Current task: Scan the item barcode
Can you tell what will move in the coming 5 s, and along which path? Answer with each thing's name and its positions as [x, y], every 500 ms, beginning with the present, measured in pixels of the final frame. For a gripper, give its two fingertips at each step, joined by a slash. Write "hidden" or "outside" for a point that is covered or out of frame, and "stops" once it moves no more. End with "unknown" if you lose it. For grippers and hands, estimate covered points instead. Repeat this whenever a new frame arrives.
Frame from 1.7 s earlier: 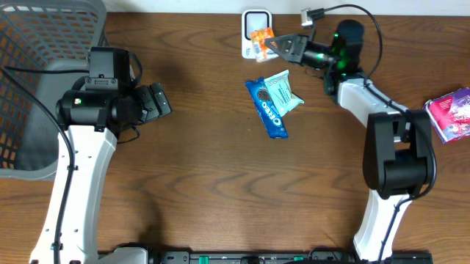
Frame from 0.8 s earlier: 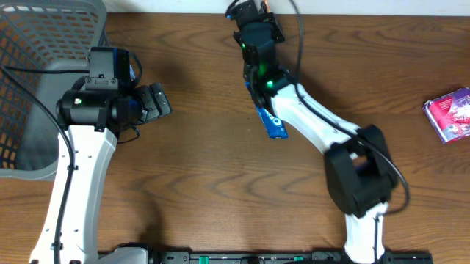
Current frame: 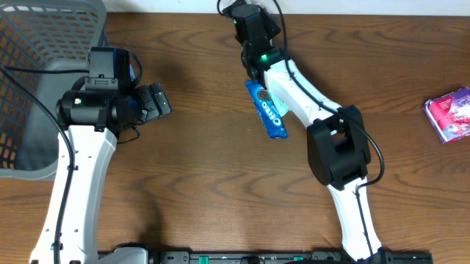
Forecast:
right gripper: [251, 10]/[256, 10] [251, 10]/[256, 10] [251, 10]/[256, 10] [283, 17]/[287, 18] [360, 54]/[364, 55] [406, 81]/[411, 83] [404, 83]/[410, 86] [401, 79]/[407, 81] [402, 74]/[408, 77] [398, 84]/[404, 86] [401, 93]/[405, 97]

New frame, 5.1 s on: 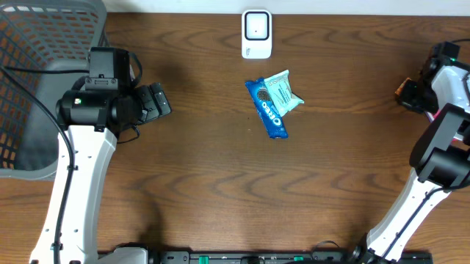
small orange packet: [406, 89] hidden hidden [416, 89] hidden hidden hidden hidden [430, 91] stops
right gripper: [402, 95]/[405, 98] [405, 91]/[409, 94] [404, 90]/[408, 92] [403, 89]/[408, 91] [403, 91]/[408, 93] [410, 95]/[414, 97] [400, 84]/[405, 87] [364, 72]/[368, 77] [307, 77]/[311, 83] [283, 84]/[286, 88] [281, 91]/[283, 93]

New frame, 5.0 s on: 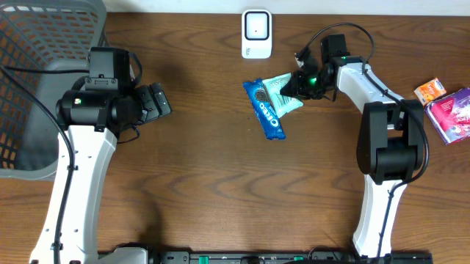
mint green wipes packet: [282, 95] [324, 96] hidden [310, 100] [289, 103] [289, 103] [293, 102] [305, 101] [310, 103] stops
right gripper: [281, 91]/[283, 93] [317, 91]/[322, 92] [306, 89]/[311, 91] [299, 95]/[303, 96] [281, 99]/[286, 100] [282, 99]/[286, 100] [285, 98]/[290, 100] [297, 97]/[302, 98] [303, 98]/[307, 100] [298, 102]/[303, 103] [299, 101]/[303, 102]

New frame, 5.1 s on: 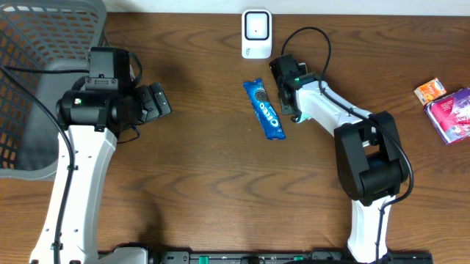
mint green wipes packet: [308, 103] [293, 95] [290, 92] [305, 95] [316, 97] [317, 100] [318, 102] [316, 103] [314, 107] stops
right gripper: [299, 100]/[303, 102] [284, 94]/[286, 96] [284, 91]/[285, 94] [303, 93]/[305, 95] [316, 95]/[318, 98] [318, 96]/[320, 101] [320, 98]/[321, 103] [318, 99]/[319, 104] [318, 107]/[318, 112] [311, 111]/[311, 117] [313, 107]/[314, 114]

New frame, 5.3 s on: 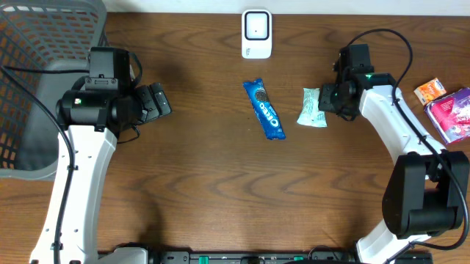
mint green wipes packet: [313, 108] [313, 108] [311, 107] [309, 106] [310, 106] [335, 81] [318, 91] hidden hidden hidden hidden
right gripper: [320, 100]/[321, 107] [314, 106]/[314, 112] [311, 107]/[312, 114] [308, 109]/[309, 113] [310, 109]/[311, 112] [325, 83]/[329, 86] [307, 94]/[311, 97] stops

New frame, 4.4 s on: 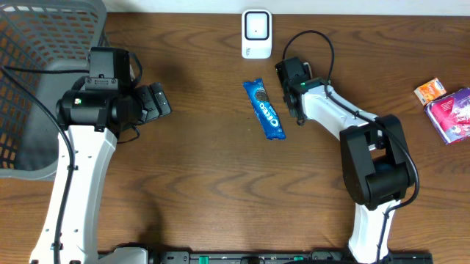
mint green wipes packet: hidden hidden hidden [290, 69] [270, 42] [254, 20] [260, 22] [265, 24] [261, 26] [261, 21] [295, 29]
right gripper: [308, 93]/[312, 96] [308, 92]/[311, 95] [305, 88]/[308, 91] [287, 64]/[290, 67] [268, 37]/[270, 40] [254, 16]/[255, 19] [261, 19]/[262, 22] [267, 22]/[269, 24] [262, 23]/[264, 25] [264, 18]/[264, 21] [301, 25]/[303, 28]

